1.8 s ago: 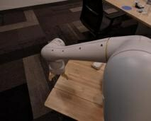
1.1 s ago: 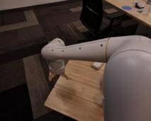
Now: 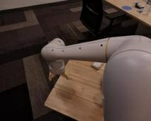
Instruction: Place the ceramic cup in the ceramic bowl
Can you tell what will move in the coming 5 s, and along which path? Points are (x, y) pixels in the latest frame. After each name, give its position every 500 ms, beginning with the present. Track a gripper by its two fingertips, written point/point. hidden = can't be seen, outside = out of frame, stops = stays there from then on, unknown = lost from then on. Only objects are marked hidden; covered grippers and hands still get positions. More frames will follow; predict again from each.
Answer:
robot's right gripper: (53, 79)/(68, 78) (53, 79)/(68, 78) (53, 79)/(68, 78) (53, 79)/(68, 78) (53, 79)/(68, 78) (53, 79)/(68, 78) (60, 78)/(74, 78) (73, 76)/(88, 76) (74, 75)/(90, 76) (74, 80)/(90, 81) (83, 82)/(99, 83)

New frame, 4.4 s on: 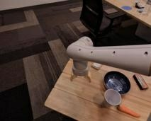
white translucent cup: (112, 98) (112, 98) (112, 98) (112, 98) (112, 98) (112, 98) (111, 98) (109, 97) (110, 81) (116, 70) (119, 71)
robot's right gripper: (74, 79)/(90, 79) (81, 82)/(97, 83) (87, 84)/(104, 85) (88, 87)/(105, 88) (87, 91)/(104, 94) (93, 91)/(110, 93) (95, 95)/(111, 98) (103, 95)/(104, 95) (102, 80)/(104, 80) (108, 69)/(110, 68) (112, 69)/(113, 69)

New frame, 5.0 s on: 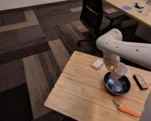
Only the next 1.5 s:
white translucent cup: (119, 71) (121, 76) (121, 80) (120, 81)
robot's right gripper: (112, 69)/(113, 69) (114, 73)/(115, 73) (115, 77)/(116, 77) (105, 80)/(122, 78)

